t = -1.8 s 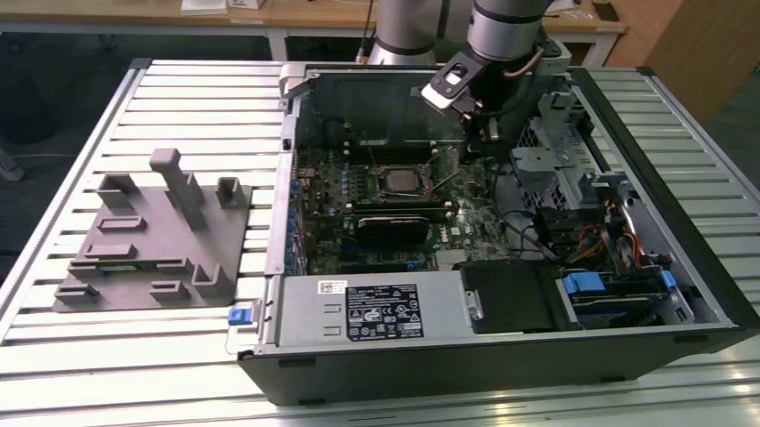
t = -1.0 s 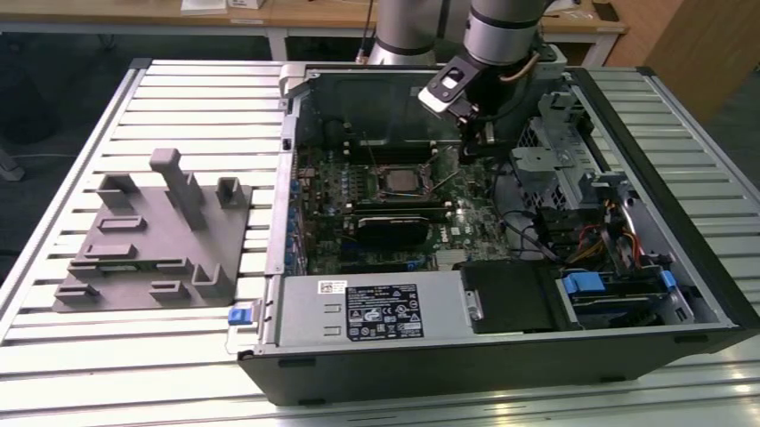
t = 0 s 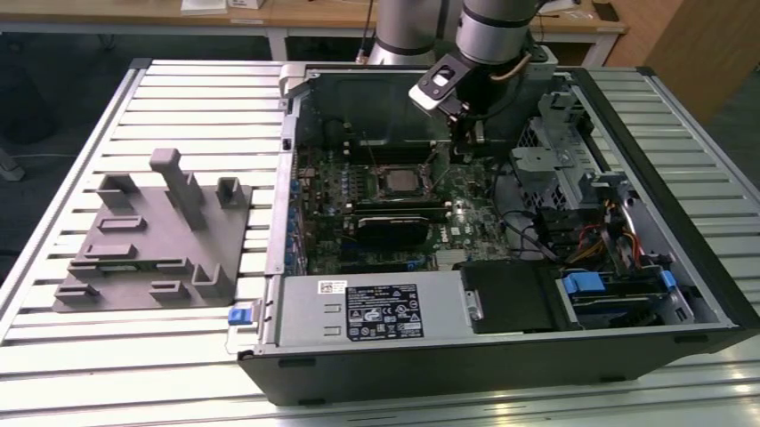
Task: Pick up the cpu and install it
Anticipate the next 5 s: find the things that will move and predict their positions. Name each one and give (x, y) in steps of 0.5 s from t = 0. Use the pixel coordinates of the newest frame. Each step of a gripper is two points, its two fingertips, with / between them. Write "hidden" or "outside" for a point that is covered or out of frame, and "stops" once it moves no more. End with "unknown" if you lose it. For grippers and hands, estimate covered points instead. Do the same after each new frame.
metal CPU socket load plate: (438, 167) (435, 167) (432, 166) (429, 165) (426, 165) (422, 165) (419, 166) (415, 167) (411, 169) (408, 172) (406, 175)
gripper: (455, 165)/(454, 165) (449, 165)/(449, 165) (444, 165)/(444, 164) (439, 165)/(439, 165) (435, 165)/(434, 165) (429, 165)/(429, 165) (422, 166)/(422, 166) (417, 170)/(417, 169) (405, 172)/(405, 172) (401, 173)/(401, 173) (394, 175)/(394, 175)

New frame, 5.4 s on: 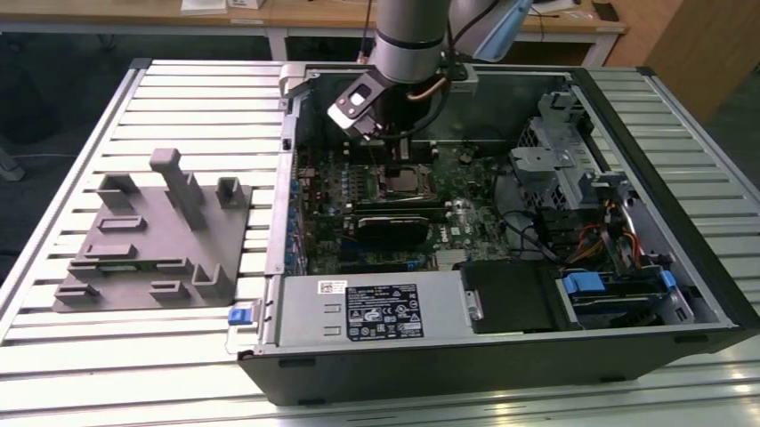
gripper: (392, 179)/(392, 178) (390, 182)/(390, 182) (390, 185)/(390, 185) (390, 187)/(390, 187) (390, 187)/(390, 186) (391, 183)/(391, 183) (396, 183)/(396, 183) (403, 183)/(403, 182) (408, 183)/(408, 182) stops

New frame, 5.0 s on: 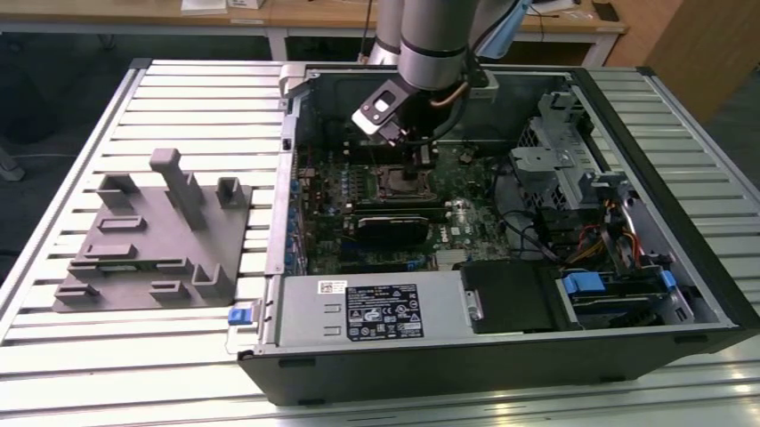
gripper: (409, 182)/(409, 181) (410, 179)/(410, 179) (410, 176)/(410, 176) (410, 174)/(410, 173) (411, 171)/(411, 170) (412, 166)/(412, 165) (413, 157)/(413, 157) (415, 150)/(415, 149) stops

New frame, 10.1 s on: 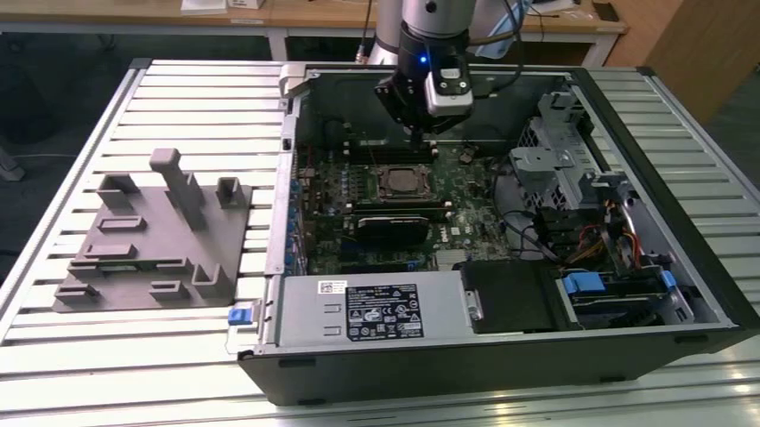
gripper: (416, 152)/(415, 152) (416, 152)/(415, 152) (416, 152)/(415, 152) (416, 152)/(415, 152) (416, 152)/(415, 152) (411, 153)/(410, 153) (406, 153)/(406, 153) (404, 154)/(403, 154) (394, 154)/(394, 154) (384, 155)/(383, 155) (375, 156)/(374, 156)

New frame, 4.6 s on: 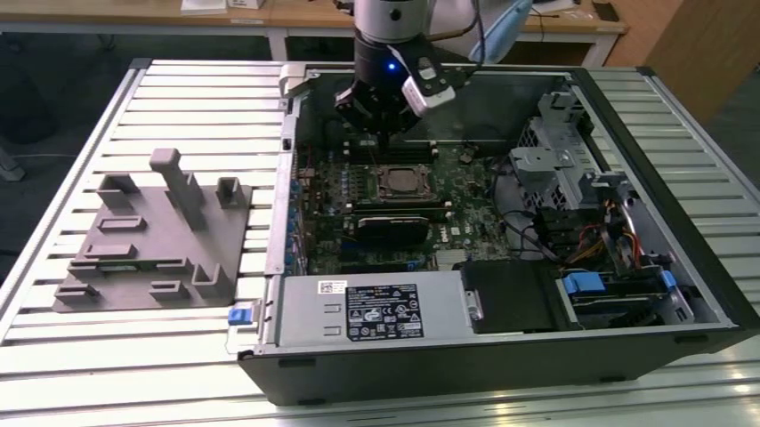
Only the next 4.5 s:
gripper: (382, 156)/(381, 156) (374, 157)/(374, 157) (370, 157)/(369, 157) (365, 156)/(364, 156) (361, 153)/(361, 153) (359, 150)/(359, 150) (358, 147)/(358, 147) (358, 145)/(358, 145) (362, 145)/(362, 145) (366, 145)/(366, 145)

